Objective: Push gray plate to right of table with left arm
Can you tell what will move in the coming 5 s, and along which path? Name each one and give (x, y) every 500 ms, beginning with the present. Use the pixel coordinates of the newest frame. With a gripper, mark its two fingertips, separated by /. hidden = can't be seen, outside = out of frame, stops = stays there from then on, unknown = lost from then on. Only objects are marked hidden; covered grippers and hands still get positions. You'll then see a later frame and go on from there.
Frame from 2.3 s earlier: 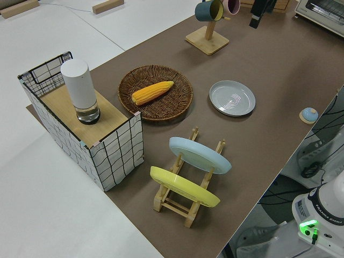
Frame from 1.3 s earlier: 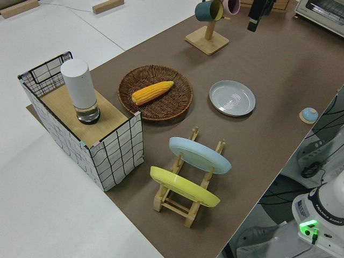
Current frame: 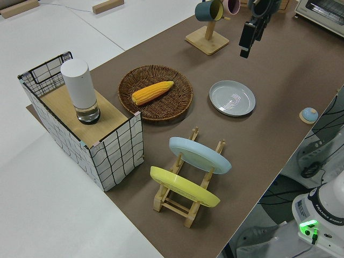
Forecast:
gray plate: (232, 98) (232, 98) (232, 98) (232, 98) (232, 98) (233, 98) (233, 97) (237, 95) (245, 92) (254, 82) (263, 74)
black robot gripper: (243, 57)/(257, 40) (234, 79)/(247, 62) (224, 101)/(237, 84) (223, 109)/(236, 93) (223, 117)/(234, 103) (224, 117)/(232, 107) (226, 115)/(230, 109) (230, 112)/(233, 109) (237, 107)/(240, 104) (249, 97)/(251, 95) (260, 89)/(262, 86)

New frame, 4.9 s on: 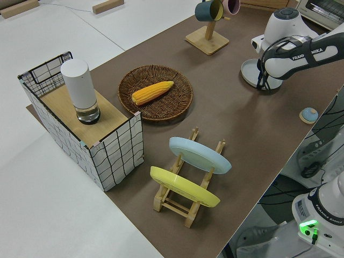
gray plate: (262, 74) (268, 70) (274, 66) (280, 62) (284, 59) (287, 59) stops
black robot gripper: (259, 89)/(261, 87) (267, 85)/(268, 82) (274, 80)/(276, 77) (280, 76)/(282, 73) (285, 74)/(288, 70) (287, 78)/(293, 70) (289, 83)/(298, 70) (279, 81)/(289, 68) (267, 79)/(278, 65) (255, 76)/(267, 63) (243, 77)/(258, 64)

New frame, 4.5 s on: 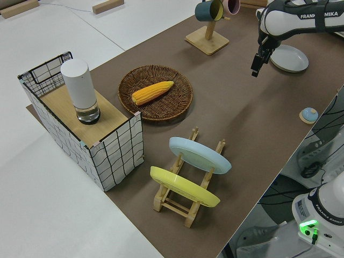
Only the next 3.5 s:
black robot gripper: (254, 76)/(266, 62) (243, 77)/(257, 64) (237, 71)/(253, 58) (239, 64)/(257, 50) (242, 57)/(262, 44) (244, 54)/(263, 40) stops

